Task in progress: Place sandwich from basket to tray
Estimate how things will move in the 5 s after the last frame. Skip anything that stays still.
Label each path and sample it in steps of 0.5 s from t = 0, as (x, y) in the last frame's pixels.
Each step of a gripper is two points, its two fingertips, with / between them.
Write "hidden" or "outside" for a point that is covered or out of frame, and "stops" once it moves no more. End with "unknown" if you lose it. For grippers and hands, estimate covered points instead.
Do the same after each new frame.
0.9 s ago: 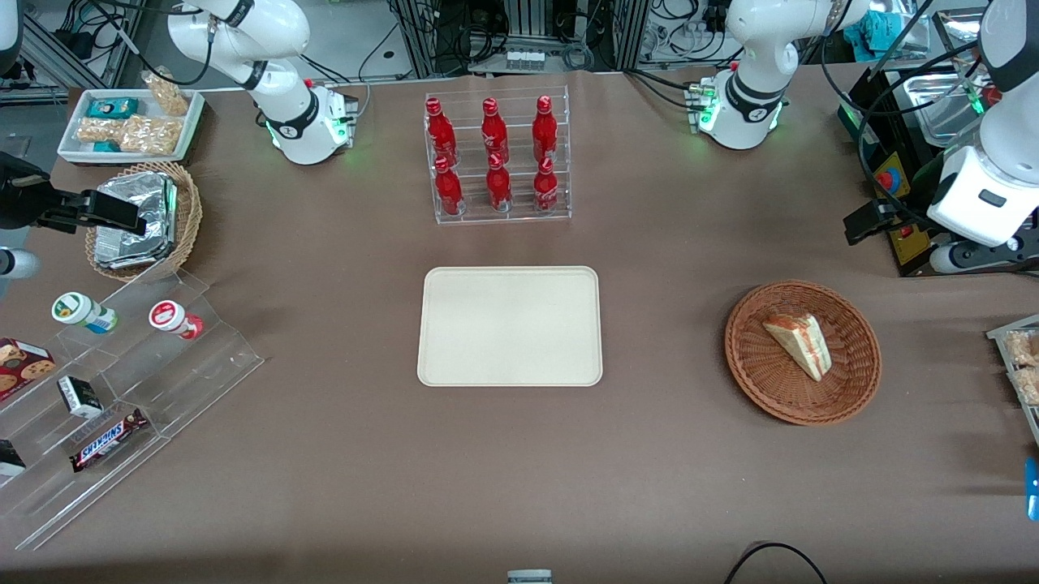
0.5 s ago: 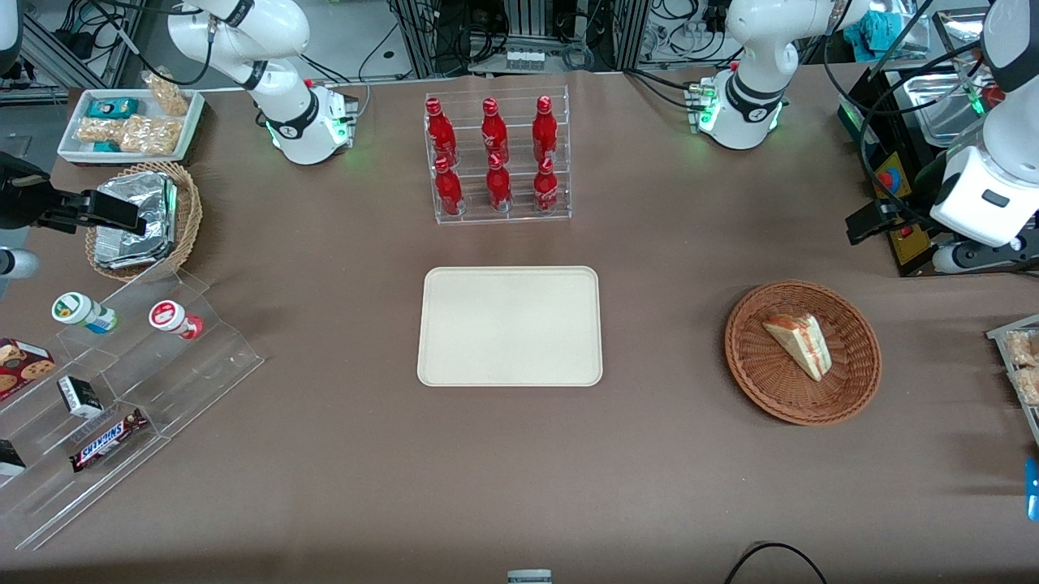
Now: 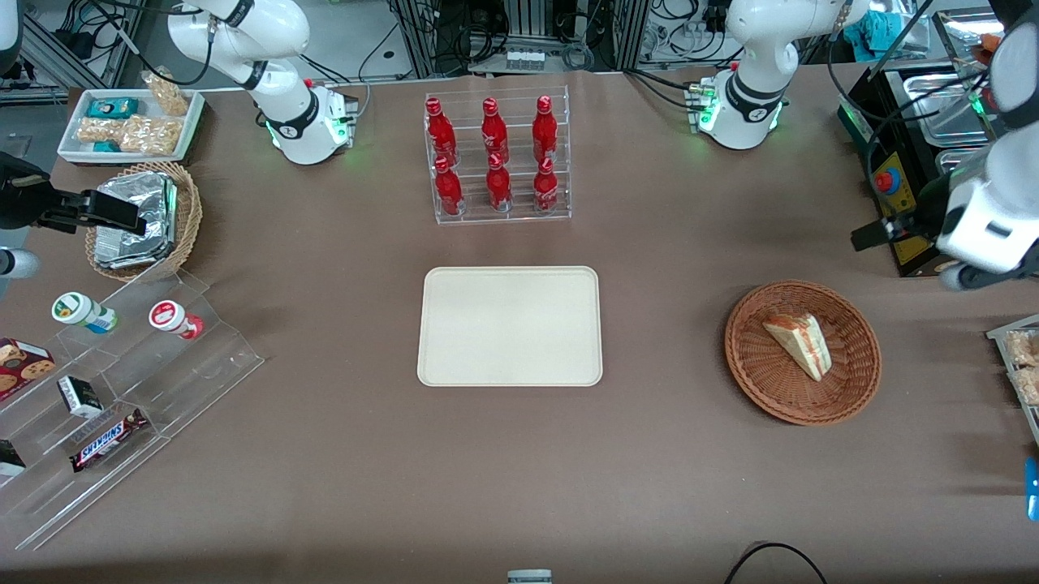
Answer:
triangular sandwich: (800, 344) (800, 344) (800, 344) (800, 344) (800, 344) (800, 344) (772, 341) (697, 334) (623, 332) (557, 328) (531, 320)
gripper: (856, 245)/(915, 226) (812, 295)/(857, 274) (792, 312)/(826, 284) (785, 331)/(814, 300) (784, 334)/(812, 303) (792, 333)/(808, 316) (783, 337)/(789, 331) (692, 314)/(699, 311) (619, 289)/(628, 286) (553, 301)/(561, 299) (527, 292)/(536, 290)

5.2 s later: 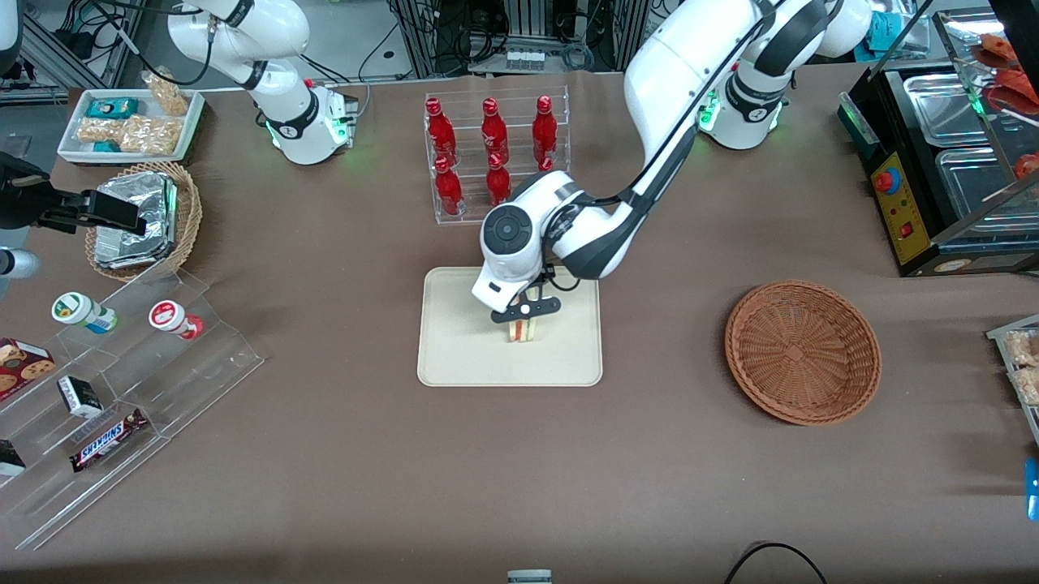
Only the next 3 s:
gripper: (518, 289)/(527, 287) (502, 298)/(514, 295) (488, 308)/(526, 299) (516, 309)/(564, 294) (714, 246)/(773, 227) (862, 209)/(924, 192) (847, 211)/(910, 196)

